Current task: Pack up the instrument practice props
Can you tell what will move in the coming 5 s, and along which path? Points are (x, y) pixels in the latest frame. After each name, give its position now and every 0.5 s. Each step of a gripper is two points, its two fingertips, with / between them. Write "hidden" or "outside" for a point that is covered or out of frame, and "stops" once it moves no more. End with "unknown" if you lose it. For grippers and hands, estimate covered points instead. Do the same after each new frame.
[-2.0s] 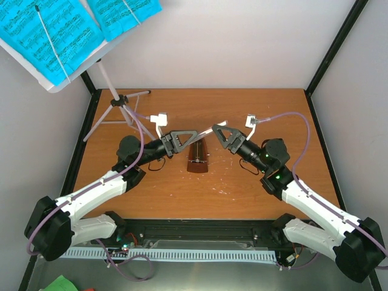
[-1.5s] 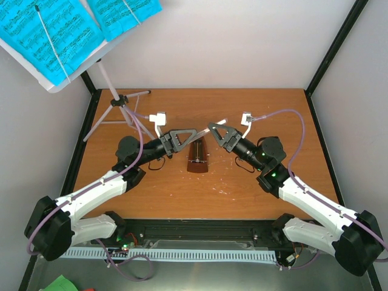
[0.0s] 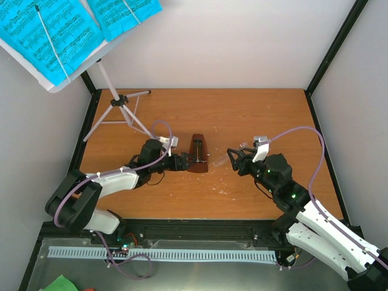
brown wooden metronome: (198, 155) (198, 155) (206, 154) (210, 154) stops
clear plastic metronome cover: (230, 155) (230, 155) (233, 155) (231, 156) (229, 157) (229, 156) (229, 155) (225, 155) (220, 155) (218, 154) (217, 153)
robot's left gripper: (182, 158)/(196, 158) (185, 159)/(198, 161) (200, 164)/(211, 166) (195, 134)/(205, 140) (208, 136)/(213, 138) (211, 136)/(215, 138) stops
robot's right gripper: (229, 149)/(239, 148) (229, 149)/(240, 148) (231, 149)/(243, 147) (226, 153)/(237, 149) (222, 154)/(233, 148) (223, 155)/(234, 149) (225, 154)/(236, 148) (219, 152)/(230, 146) (213, 153)/(224, 147) (213, 151)/(225, 146) (212, 150)/(224, 145)

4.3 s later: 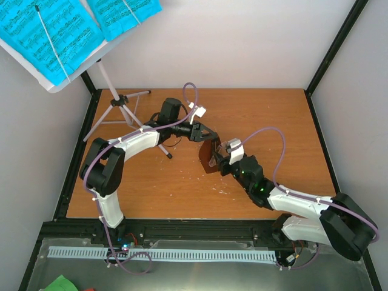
robot's right gripper: (214, 151)/(225, 146) (213, 149)/(225, 145) (212, 151)/(224, 147) (212, 150)/(224, 147) (213, 150)/(225, 146) (211, 150)/(223, 146) (210, 148)/(222, 145) (209, 148)/(222, 145) (209, 148)/(221, 145) (208, 148)/(220, 144) (205, 152)/(222, 147)

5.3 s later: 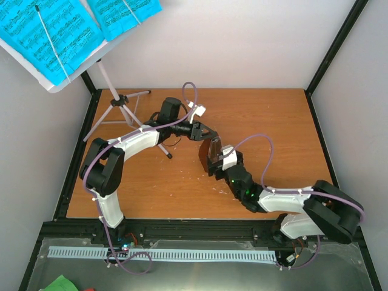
robot's left gripper: (212, 133)/(215, 135) (207, 131)/(214, 135) (205, 131)/(212, 134) (198, 128)/(206, 131) (200, 126)/(205, 128) (203, 130)/(207, 131) stops
robot's right gripper: (206, 156)/(228, 148) (213, 155)/(233, 145) (207, 155)/(226, 145) (205, 151)/(223, 141) (204, 147)/(219, 138) (204, 145)/(216, 139) (207, 147)/(218, 140) (208, 147)/(219, 140) (207, 146)/(219, 140) (206, 148)/(218, 141) (205, 148)/(217, 142)

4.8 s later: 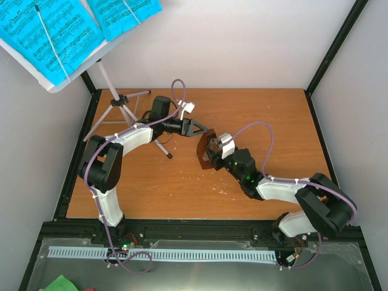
robot's left gripper: (203, 130)/(207, 131) (203, 130)/(207, 131) (203, 130)/(207, 131) (203, 130)/(207, 131) (203, 129)/(207, 130) (203, 129)/(206, 130) (203, 129)/(206, 130) (200, 128)/(206, 129) (195, 111)/(204, 122) (206, 127)/(216, 141) (207, 128)/(213, 137)
robot's right gripper: (205, 147)/(217, 141) (205, 148)/(216, 141) (204, 147)/(216, 141) (204, 146)/(215, 140) (202, 145)/(214, 138) (202, 143)/(213, 137) (201, 147)/(218, 137) (203, 148)/(223, 137) (221, 142)/(244, 133) (228, 143)/(252, 136) (230, 143)/(253, 137)

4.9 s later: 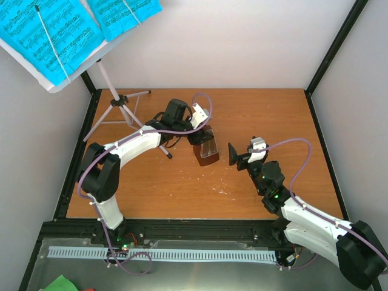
brown wooden metronome: (206, 146) (206, 147) (214, 155) (224, 164) (226, 165) (225, 166) (224, 167) (223, 167) (213, 162) (201, 156) (198, 155)
clear plastic metronome cover: (209, 144) (210, 143) (220, 153) (231, 160) (235, 161) (234, 162) (233, 162) (232, 162) (222, 156) (208, 147) (204, 145)
robot's left gripper: (207, 128)/(213, 137) (205, 127)/(214, 135) (205, 143)/(223, 150) (213, 158)/(228, 169) (222, 141)/(226, 159) (231, 148)/(231, 163) (226, 153)/(227, 167) (224, 154)/(227, 168) (216, 151)/(220, 163) (195, 140)/(200, 148) (195, 141)/(200, 148)
robot's right gripper: (229, 143)/(253, 137) (231, 142)/(255, 137) (234, 142)/(259, 137) (241, 146)/(265, 142) (242, 151)/(266, 146) (242, 151)/(267, 147) (242, 151)/(267, 147) (242, 152)/(266, 148) (238, 154)/(261, 148) (207, 171)/(224, 159) (196, 176)/(211, 162)

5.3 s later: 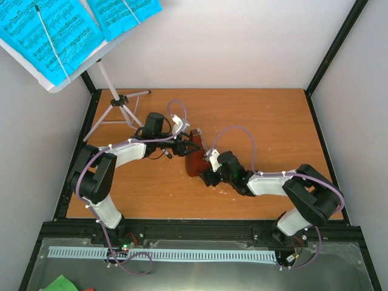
brown wooden metronome: (198, 155) (200, 157) (204, 161) (207, 164) (207, 164) (207, 166) (220, 157) (240, 140) (248, 131) stops
clear plastic metronome cover: (204, 145) (207, 149) (211, 154) (215, 159) (215, 159) (215, 162) (225, 153) (240, 136) (250, 128) stops
robot's left gripper: (195, 141)/(200, 148) (194, 140)/(199, 147) (202, 145)/(206, 156) (203, 148)/(208, 164) (160, 120)/(172, 130) (152, 123)/(166, 131) (145, 121)/(162, 129) (135, 124)/(154, 127) (122, 132)/(137, 125) (125, 127)/(137, 120) (134, 119)/(142, 115)
robot's right gripper: (198, 174)/(211, 163) (200, 171)/(211, 163) (212, 163)/(230, 152) (215, 154)/(230, 140) (201, 142)/(210, 128) (201, 159)/(206, 146) (205, 159)/(214, 149) (233, 128)/(248, 128) (246, 117)/(267, 119) (250, 112)/(273, 113) (248, 117)/(269, 118)

